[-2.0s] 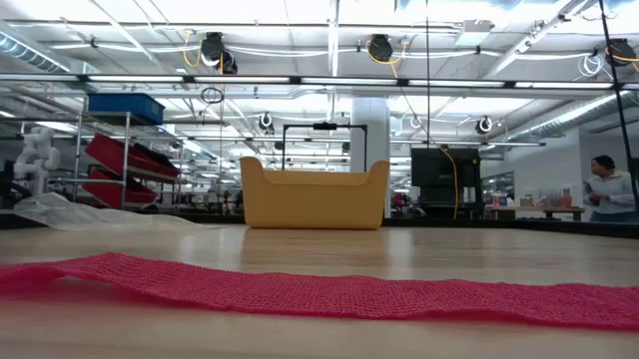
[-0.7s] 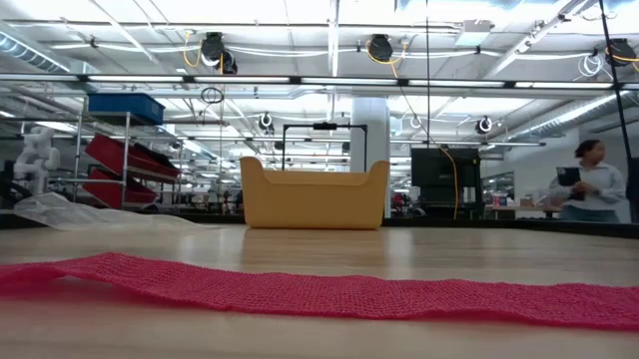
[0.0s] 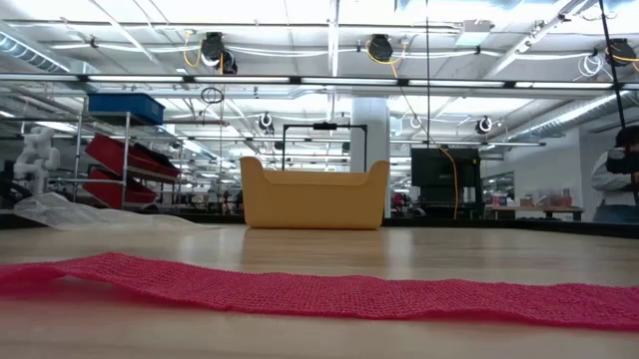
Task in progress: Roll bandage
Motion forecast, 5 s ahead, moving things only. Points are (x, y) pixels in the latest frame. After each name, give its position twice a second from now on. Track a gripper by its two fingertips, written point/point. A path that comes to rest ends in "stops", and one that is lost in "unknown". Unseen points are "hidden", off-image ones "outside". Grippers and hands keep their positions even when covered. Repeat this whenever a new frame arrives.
dark green bandage: hidden hidden hidden hidden hidden hidden (69, 206) (6, 204) (2, 211) stops
left gripper: outside outside outside outside outside outside outside outside (119, 67)/(123, 56) (27, 132)/(35, 124) outside

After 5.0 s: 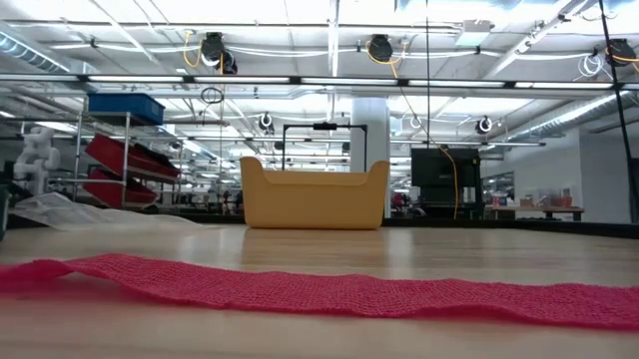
dark green bandage: (0, 212) (0, 212) (0, 212) (2, 212) (6, 209) (10, 207) (22, 212) (17, 209) stops

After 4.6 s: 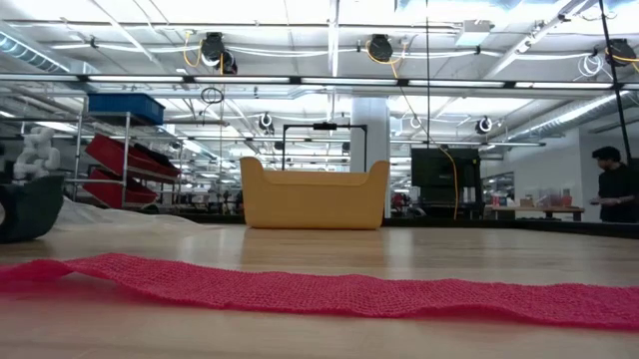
dark green bandage: (17, 210) (16, 209) (16, 207) (15, 205) (18, 201) (25, 170) (57, 33) hidden hidden hidden hidden
left gripper: outside outside outside (2, 172)/(18, 162) (0, 188)/(15, 180) (3, 150)/(22, 147) outside outside outside outside outside

